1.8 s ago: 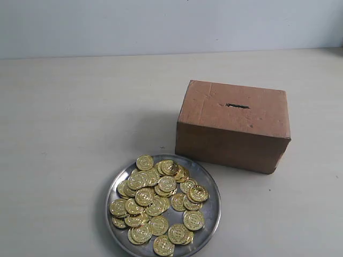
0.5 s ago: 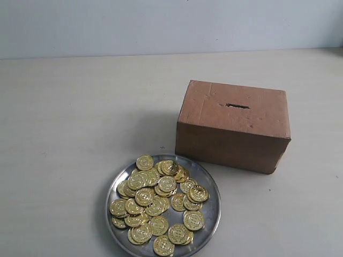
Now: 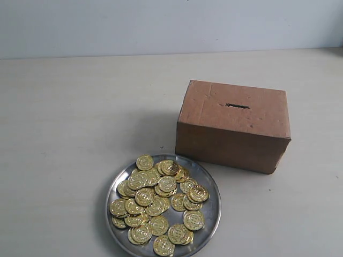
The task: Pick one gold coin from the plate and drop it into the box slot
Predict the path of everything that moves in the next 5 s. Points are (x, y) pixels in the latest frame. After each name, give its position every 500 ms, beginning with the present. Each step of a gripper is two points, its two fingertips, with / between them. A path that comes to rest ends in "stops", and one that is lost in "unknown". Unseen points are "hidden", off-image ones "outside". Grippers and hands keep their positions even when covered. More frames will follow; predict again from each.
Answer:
robot's right gripper: outside outside (218, 107)/(218, 107) (183, 171)/(183, 171) (179, 197)/(180, 190) (195, 206)/(195, 178) (200, 204)/(201, 174) (197, 205)/(200, 176) (185, 201)/(191, 173) (187, 200)/(191, 172) (187, 190)/(192, 160)

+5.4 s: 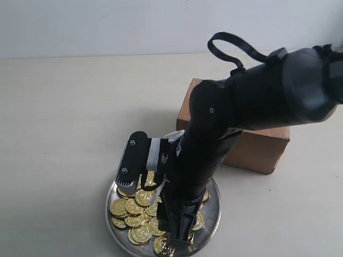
robot's right gripper: (164, 229)/(167, 196) (136, 222)/(143, 191) (128, 232)/(134, 201) (127, 225)/(133, 197) (127, 226)/(133, 199) (126, 228)/(131, 197) (135, 229)/(138, 198) (137, 231)/(140, 200) (138, 227)/(140, 204) (137, 223)/(139, 198) (134, 213)/(136, 186)

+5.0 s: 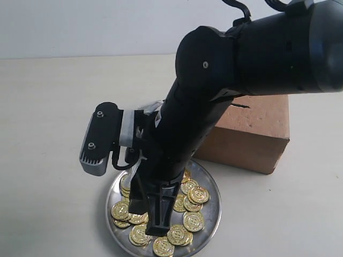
gold coin: hidden hidden hidden hidden hidden hidden hidden hidden (120, 140) (163, 107) (206, 74)
robot's left gripper: outside outside (9, 103)/(19, 90) (75, 132)/(87, 110) (106, 159)/(119, 142) (115, 156)/(125, 143) (117, 152)/(118, 151) (118, 151)/(119, 150) (117, 140)/(117, 139) (119, 62)/(119, 62) (187, 42)/(188, 43)
robot's right gripper: (134, 213)/(136, 186) (132, 217)/(135, 190) (131, 214)/(134, 187) (119, 189)/(124, 163) (110, 169)/(117, 144) (109, 166)/(116, 141) (109, 166)/(116, 141) (104, 172)/(118, 130) (147, 162)/(156, 115) (205, 113)/(236, 64) outside

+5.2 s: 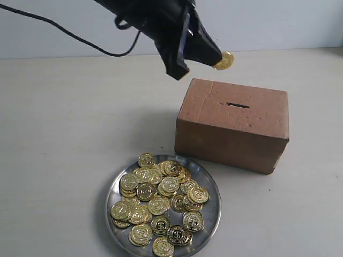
gold coin: (223, 60) (232, 88) (240, 97) hidden hidden hidden hidden hidden hidden hidden hidden
robot's left gripper: (221, 61)/(221, 62) (232, 88)/(232, 89) (238, 95)/(238, 96) (238, 95)/(236, 108) (248, 69)/(248, 69) (246, 131)/(246, 131) (162, 108)/(162, 109) (86, 114)/(86, 115) outside stops
robot's right gripper: outside outside outside outside outside (332, 184)/outside (328, 188)/outside outside outside outside outside

